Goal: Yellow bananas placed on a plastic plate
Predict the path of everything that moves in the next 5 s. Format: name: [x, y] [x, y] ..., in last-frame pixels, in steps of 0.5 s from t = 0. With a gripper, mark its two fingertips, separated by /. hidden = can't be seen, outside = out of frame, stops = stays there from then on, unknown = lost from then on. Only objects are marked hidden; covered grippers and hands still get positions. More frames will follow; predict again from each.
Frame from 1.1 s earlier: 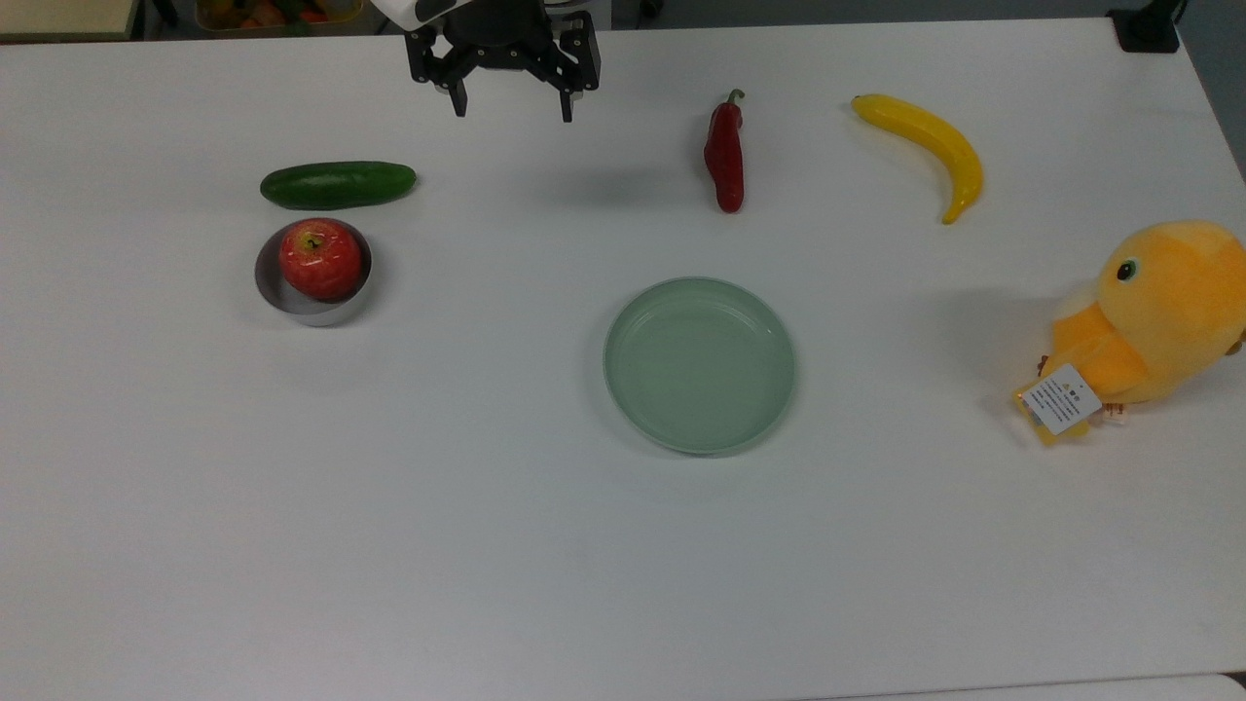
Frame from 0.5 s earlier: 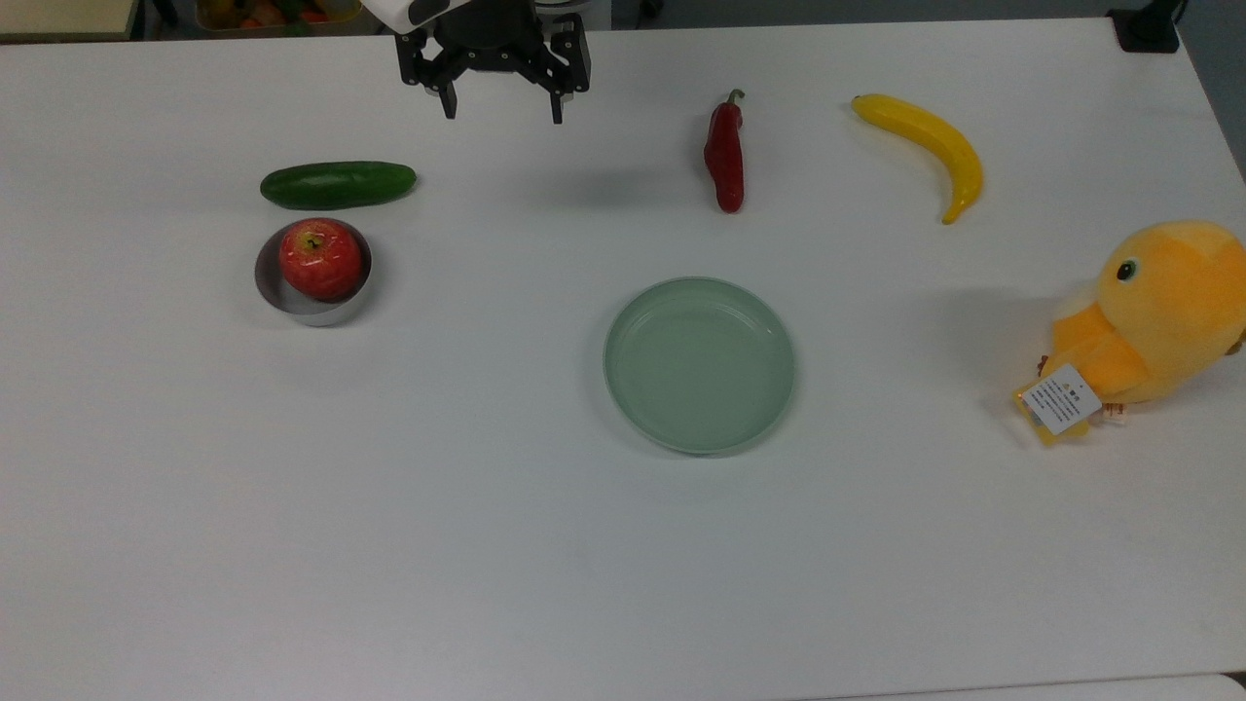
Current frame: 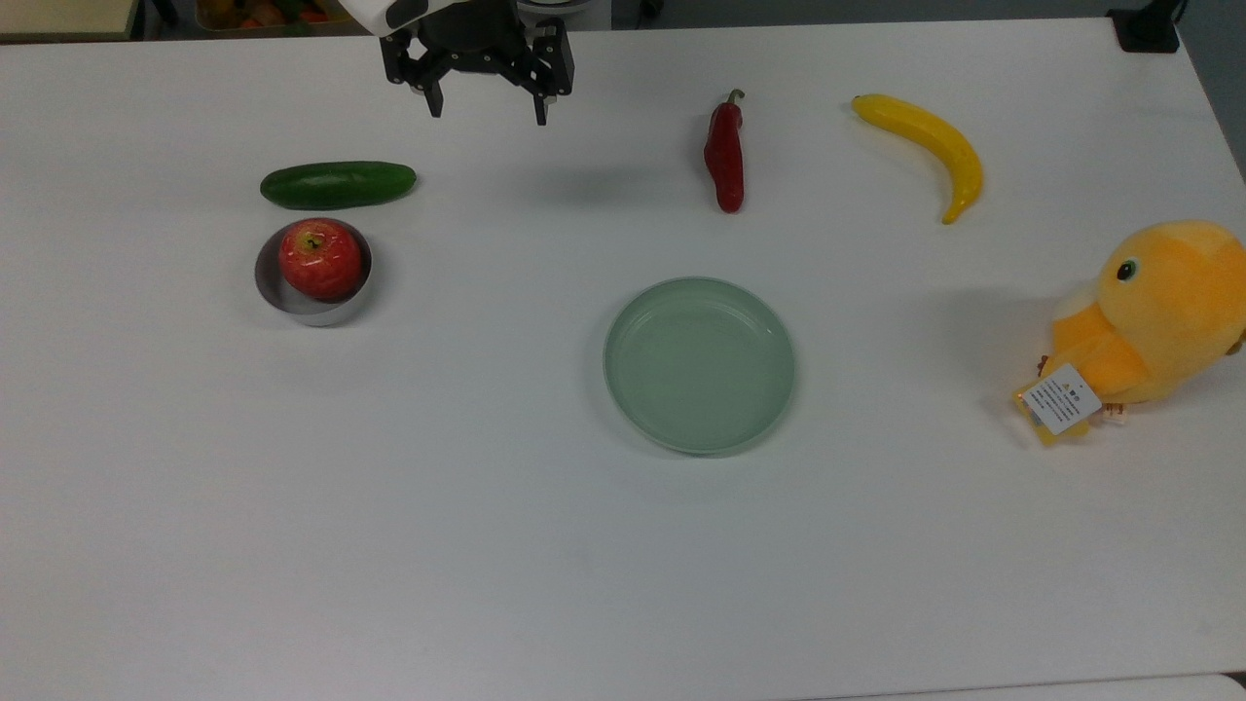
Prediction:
yellow banana: [931, 144] [931, 144] [931, 144] [931, 144] [931, 144] [931, 144] [931, 144] [927, 146] [911, 161] [896, 196] [821, 260]
gripper: [442, 109]/[538, 116] [449, 109]/[539, 121] [588, 119]/[677, 116] [784, 90]/[862, 67] [861, 83]/[931, 52] [880, 112]/[941, 78] [890, 128]/[945, 96] [888, 142]/[921, 123] [902, 139]/[919, 131] [889, 181]/[911, 175] [821, 236]/[846, 233]

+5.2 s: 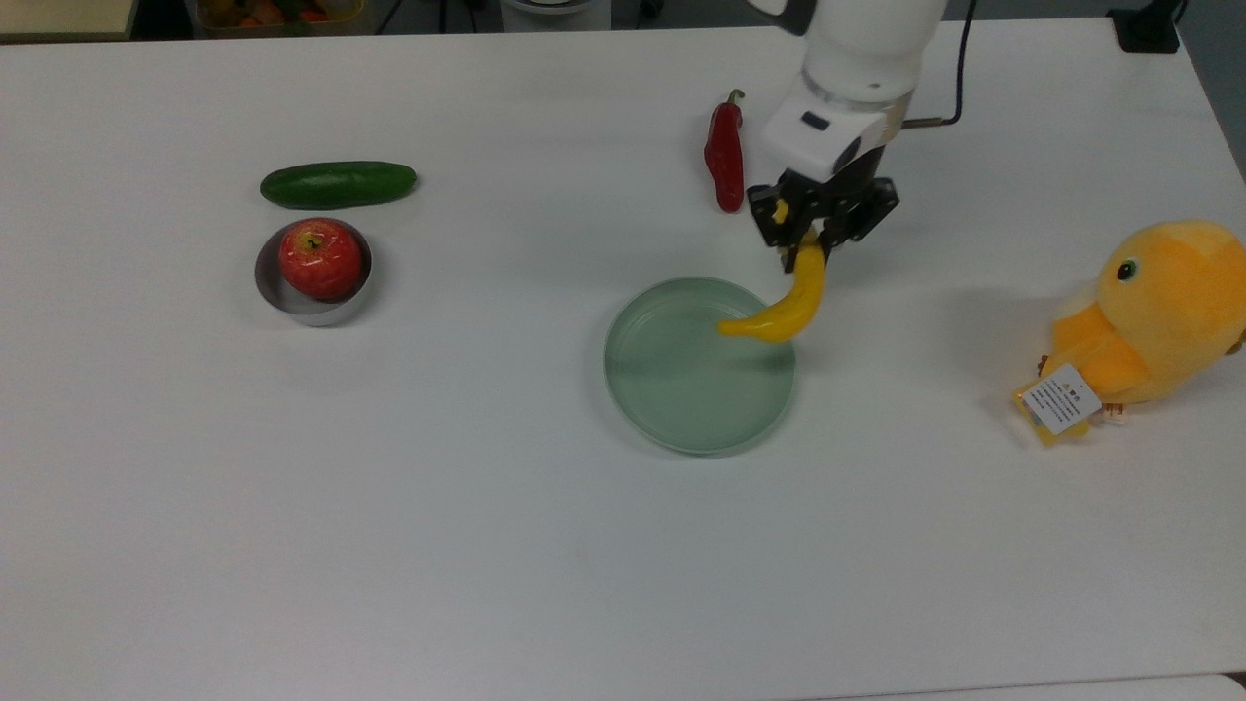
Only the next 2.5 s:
yellow banana: [790, 284] [724, 345] [705, 365] stops
gripper: [792, 263]/[819, 262] [737, 314]/[765, 315] [705, 307]/[793, 310] [700, 293]/[789, 296] [694, 183]/[789, 191] [594, 61]/[689, 83]

